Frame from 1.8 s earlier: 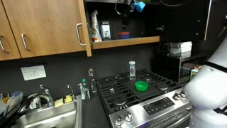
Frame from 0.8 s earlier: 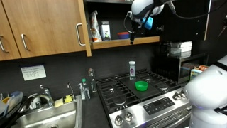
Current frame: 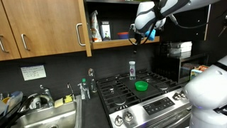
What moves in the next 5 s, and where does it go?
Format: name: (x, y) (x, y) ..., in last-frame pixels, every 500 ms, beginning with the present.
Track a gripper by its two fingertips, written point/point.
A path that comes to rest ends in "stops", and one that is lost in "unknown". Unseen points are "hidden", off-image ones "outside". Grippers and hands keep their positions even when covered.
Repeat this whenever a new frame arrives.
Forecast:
gripper: (137, 48)/(135, 54) (139, 53)/(136, 58) (140, 58)/(138, 63) (139, 57)/(137, 62) (139, 60)/(137, 65) (140, 69)/(139, 74) (141, 76)/(139, 81) (141, 81)/(139, 86) (140, 85)/(137, 90) (142, 87)/(139, 91) (141, 89)/(140, 90)

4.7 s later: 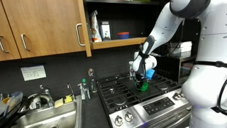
green bowl: (142, 86) (141, 85) (142, 81) (141, 70) (140, 57) (138, 43) (137, 39) (136, 37) (134, 33) (131, 28) (127, 23)
gripper: (142, 89)/(140, 91) (140, 88)/(140, 88) (141, 84)/(141, 84) (141, 75)/(141, 75) (140, 60)/(140, 60) (138, 45)/(138, 45) (138, 40)/(138, 40) (137, 40)/(137, 40) (135, 34)/(135, 34) (130, 29)/(130, 29) (125, 22)/(125, 23)

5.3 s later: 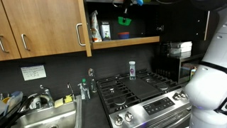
green bowl: (124, 21) (123, 22) (124, 23) (124, 25) (123, 27) (123, 30) (123, 34) stops
gripper: (124, 22)/(124, 22) (123, 23)/(123, 23) (123, 25)/(123, 25) (123, 26)/(123, 26) (122, 28)/(122, 28) (122, 30)/(122, 30) (123, 30)/(122, 31) (124, 26)/(123, 30) (124, 23)/(123, 26) (126, 25)/(126, 28) (128, 32)/(127, 35)

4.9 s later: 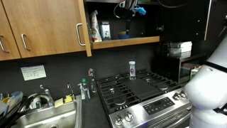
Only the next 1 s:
gripper: (128, 31)/(127, 34) (130, 38)/(129, 41) (137, 48)/(135, 51)

